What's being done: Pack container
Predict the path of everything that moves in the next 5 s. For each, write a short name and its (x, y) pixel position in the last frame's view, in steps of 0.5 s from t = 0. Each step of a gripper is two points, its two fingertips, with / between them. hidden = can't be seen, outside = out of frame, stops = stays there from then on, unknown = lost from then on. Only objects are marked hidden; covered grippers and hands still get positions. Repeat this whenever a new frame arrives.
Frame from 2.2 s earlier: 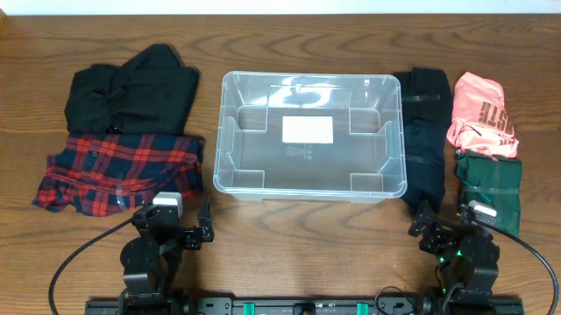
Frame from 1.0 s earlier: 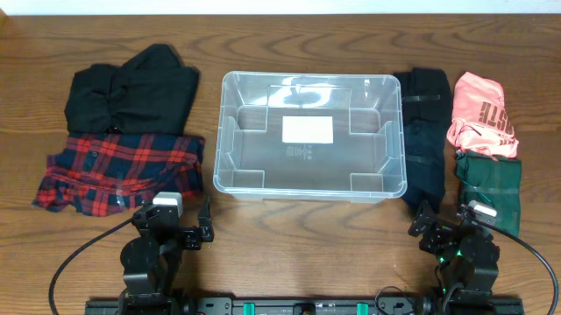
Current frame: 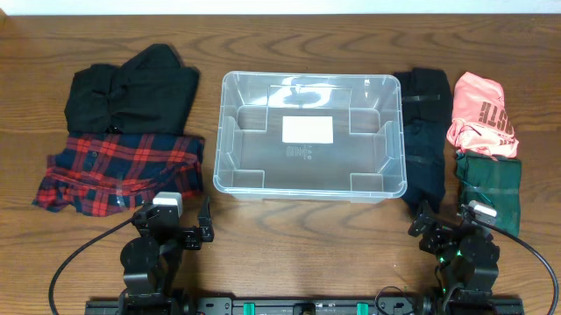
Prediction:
folded green garment: (489, 192) (489, 192) (489, 192) (489, 192) (489, 192) (489, 192) (489, 192) (489, 187) (490, 163) (397, 122) (294, 98)
robot's right gripper: (423, 202)/(466, 218) (429, 197)/(473, 212) (404, 195)/(443, 203) (422, 146)/(466, 157) (470, 127)/(508, 150) (525, 164)/(552, 197) (506, 179)/(529, 207) (496, 190)/(503, 198) (511, 156)/(512, 156) (425, 105)/(425, 105) (300, 98)/(300, 98)

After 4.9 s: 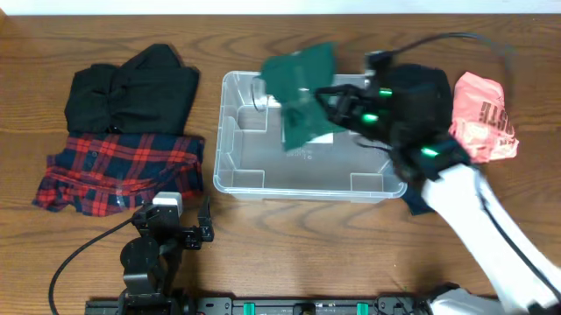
folded green garment: (302, 94) (271, 111) (264, 126) (267, 131) stops
folded navy garment: (423, 167) (423, 167) (423, 167) (423, 167) (423, 167) (427, 163) (432, 156) (414, 141) (359, 113) (315, 121) (312, 135)
robot's right gripper: (313, 94)/(314, 95) (275, 110)/(276, 111) (272, 115)/(280, 125) (368, 90)/(392, 100) (457, 132)/(489, 156) (427, 148)/(450, 164) (426, 162)/(426, 162) (459, 143)/(459, 143) (380, 111)/(381, 111) (319, 117)/(319, 117) (317, 126)/(326, 131)

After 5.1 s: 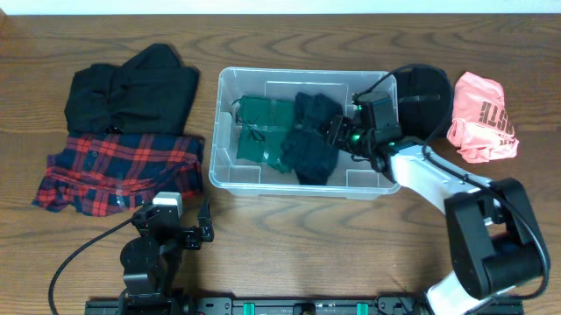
pink printed shirt: (481, 119) (481, 119) (481, 119) (481, 119) (479, 119) (474, 124) (444, 123) (382, 99) (339, 112) (337, 127) (343, 133)
robot's right gripper: (321, 127)/(335, 133) (347, 83)/(370, 81) (502, 102)/(535, 128) (506, 112)/(527, 135) (497, 121)/(516, 143) (488, 135)/(490, 137) (496, 110)/(497, 111) (388, 106)/(389, 107) (333, 114)/(333, 115) (357, 144)/(358, 145) (369, 126)/(385, 133)

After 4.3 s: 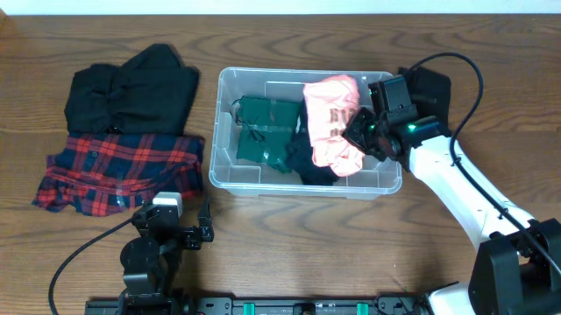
pink printed shirt: (335, 124) (340, 130) (346, 136) stops
small folded black garment: (423, 104) (423, 104) (423, 104) (423, 104) (423, 104) (423, 104) (424, 104) (427, 102) (418, 99) (310, 103) (259, 129)
robot's right gripper: (349, 135)/(350, 135) (361, 144)/(372, 151) (370, 103)/(371, 103) (351, 145)/(351, 145) (380, 101)/(414, 106) (448, 99)/(476, 118) (428, 108)/(448, 124) (433, 123)/(434, 124) (451, 105)/(452, 105) (321, 109)/(322, 110) (270, 137)/(271, 138)

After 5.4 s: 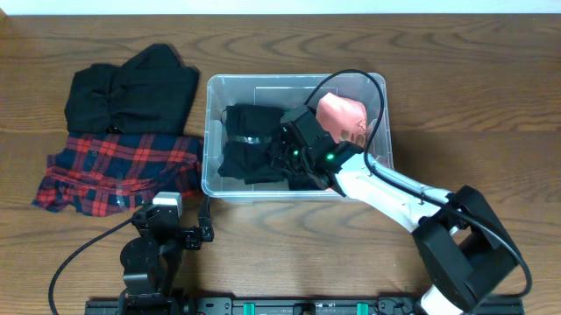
clear plastic bin: (298, 136) (298, 136) (298, 136) (298, 136) (298, 136) (304, 133) (326, 119) (328, 123) (329, 132) (341, 133) (347, 136)
folded green garment: hidden hidden hidden (260, 141) (260, 141) (266, 136) (291, 117) (292, 121) (292, 131) (299, 135) (303, 141)
folded navy garment: (306, 150) (306, 150) (306, 150) (306, 150) (306, 150) (311, 146) (332, 134) (334, 138) (335, 146) (344, 146) (348, 149)
pink printed shirt: (338, 143) (338, 143) (338, 143) (338, 143) (338, 143) (344, 140) (366, 131) (368, 134) (369, 141) (378, 140) (382, 141)
small folded black garment: (254, 143) (254, 143) (254, 143) (254, 143) (254, 143) (260, 137) (285, 117) (286, 122) (286, 132) (294, 137) (298, 143)
robot's right gripper: (269, 152)/(280, 156) (272, 110)/(286, 109) (256, 143)/(265, 141) (354, 92)/(375, 94) (380, 123)/(404, 129) (381, 134)/(386, 136) (410, 121)/(416, 123) (415, 119)/(418, 119) (410, 122)/(419, 123) (427, 110)/(429, 111) (416, 105)/(432, 104)

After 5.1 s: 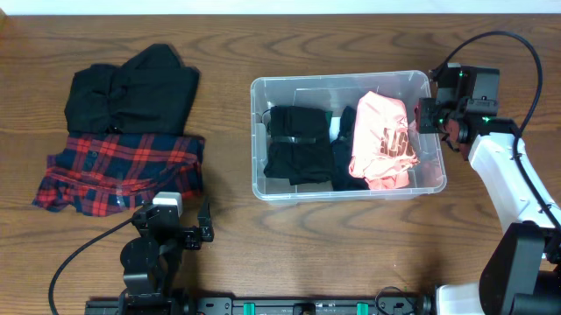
red and navy plaid shirt: (121, 172) (121, 172) (121, 172) (121, 172) (121, 172) (121, 172) (121, 172) (125, 172) (130, 171) (119, 159) (179, 86)
robot's left gripper: (164, 194)/(209, 198) (164, 194)/(209, 198) (164, 194)/(208, 198) (122, 181)/(177, 177) (82, 172)/(129, 144) (46, 217)/(64, 171) (58, 209)/(75, 170) (74, 212)/(85, 177) (88, 185)/(89, 182) (76, 160)/(77, 158) (157, 113)/(159, 113)
robot's right gripper: (414, 110)/(431, 109) (423, 95)/(450, 101) (454, 107)/(502, 111) (444, 124)/(489, 129) (436, 138)/(479, 146) (443, 133)/(487, 142) (445, 140)/(490, 153) stops

